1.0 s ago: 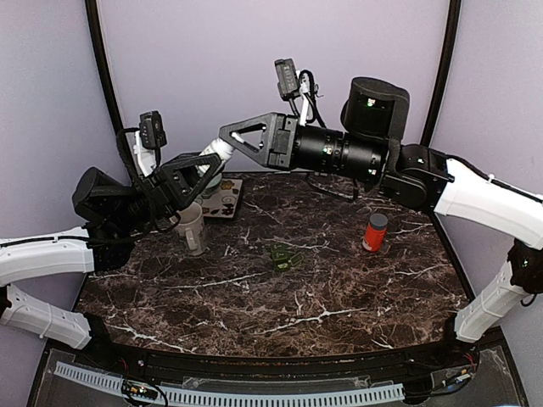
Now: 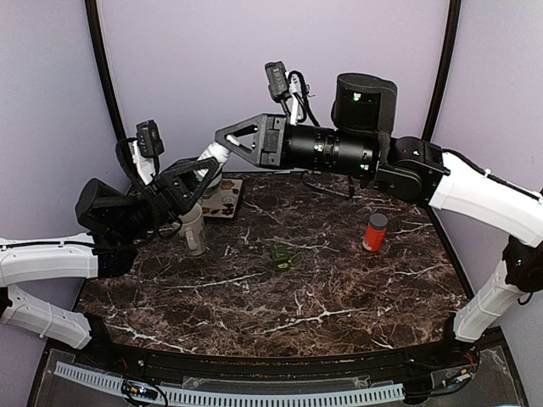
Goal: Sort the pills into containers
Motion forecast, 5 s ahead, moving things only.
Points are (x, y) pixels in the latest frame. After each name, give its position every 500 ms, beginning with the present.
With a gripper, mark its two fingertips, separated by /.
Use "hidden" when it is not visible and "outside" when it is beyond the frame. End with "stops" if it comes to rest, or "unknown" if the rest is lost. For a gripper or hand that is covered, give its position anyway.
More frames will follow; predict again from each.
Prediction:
white pill bottle: (211, 160) (208, 164) (210, 173) (211, 176) (205, 170) (191, 160) (182, 157) (178, 157) (178, 160) stops
white bottle cap: (229, 142) (226, 145) (229, 154) (233, 164) (238, 175) (261, 217) (306, 256) hidden hidden hidden hidden
robot's left gripper: (222, 158)/(218, 164) (219, 157)/(216, 164) (221, 170)/(219, 177) (222, 176)/(220, 182) (212, 171)/(211, 176) (198, 160)/(195, 165) (189, 156)/(186, 162) (185, 156)/(182, 162) (186, 160)/(183, 166) (186, 163)/(183, 169) (182, 162)/(179, 168)
robot's right gripper: (212, 146)/(219, 147) (210, 142)/(218, 144) (216, 155)/(224, 157) (220, 162)/(228, 163) (223, 171)/(231, 172) (248, 215)/(255, 214) (305, 260)/(314, 258) (312, 280)/(320, 278) (308, 286)/(318, 283) (304, 287)/(318, 283) (300, 284)/(316, 278)

